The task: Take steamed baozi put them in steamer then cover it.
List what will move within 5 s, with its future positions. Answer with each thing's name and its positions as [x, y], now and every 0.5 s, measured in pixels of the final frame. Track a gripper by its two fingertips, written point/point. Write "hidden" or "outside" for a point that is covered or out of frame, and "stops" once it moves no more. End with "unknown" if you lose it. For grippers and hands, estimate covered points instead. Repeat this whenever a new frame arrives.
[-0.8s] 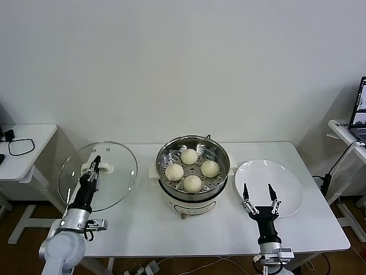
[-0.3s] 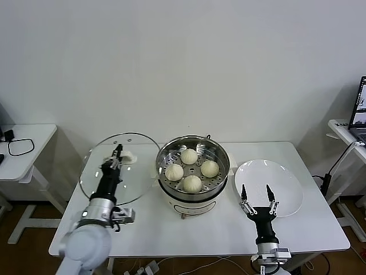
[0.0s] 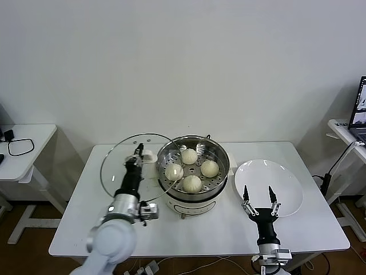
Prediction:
glass lid with white handle: [142, 167] [168, 162] [187, 156] [190, 159] [193, 162] stops
robot's left gripper: [140, 142]/[141, 144] [169, 137]/[169, 139] [188, 132]/[188, 135] [198, 135]/[199, 137] [196, 138]/[196, 140] [195, 140]/[195, 143] [195, 141]/[195, 143] [199, 141]/[200, 151] [174, 143]/[181, 160] [120, 152]/[146, 163] [95, 170]/[124, 174]
robot's right gripper: [271, 187]/[247, 187] [273, 188]/[249, 187] [273, 189]/[250, 188] [274, 189]/[250, 188] [274, 189]/[250, 188] [273, 189]/[250, 188] [273, 189]/[249, 188] [270, 188]/[247, 188] [271, 186]/[247, 186] [272, 180]/[247, 180] [267, 178]/[243, 178]

